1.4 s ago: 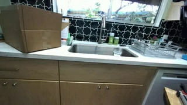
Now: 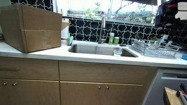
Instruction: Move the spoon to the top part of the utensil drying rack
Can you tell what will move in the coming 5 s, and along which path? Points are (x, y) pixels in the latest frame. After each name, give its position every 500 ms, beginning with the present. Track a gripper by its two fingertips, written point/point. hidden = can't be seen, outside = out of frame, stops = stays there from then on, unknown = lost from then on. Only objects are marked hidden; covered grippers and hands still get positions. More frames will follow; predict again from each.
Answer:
gripper: (174, 37)/(162, 35) (174, 37)/(162, 35) (174, 37)/(162, 35) (173, 39)/(160, 38) (168, 38)/(156, 36) (156, 35)/(146, 33) (156, 35)/(146, 33) (148, 36)/(141, 32) (143, 38)/(136, 35) (142, 39)/(135, 36) (139, 39)/(136, 38)

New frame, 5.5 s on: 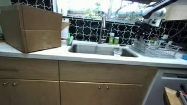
metal spoon: (139, 42) (139, 41) (140, 40) (143, 34) (146, 31) (146, 31) (141, 33) (138, 36) (137, 38) (136, 42) (136, 42)
gripper: (139, 39)/(137, 38) (138, 38)/(138, 38) (140, 37)/(139, 36) (144, 31)/(143, 31) (147, 26)/(146, 26) (149, 24)/(148, 23) (143, 26)/(142, 26) (139, 30)/(138, 30) (138, 34)/(137, 33) (139, 34)/(136, 32) (147, 31)/(141, 28)

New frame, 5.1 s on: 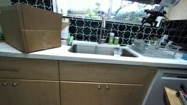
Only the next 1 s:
gripper: (149, 31)/(142, 28) (161, 28)/(151, 26) (165, 27)/(154, 26)

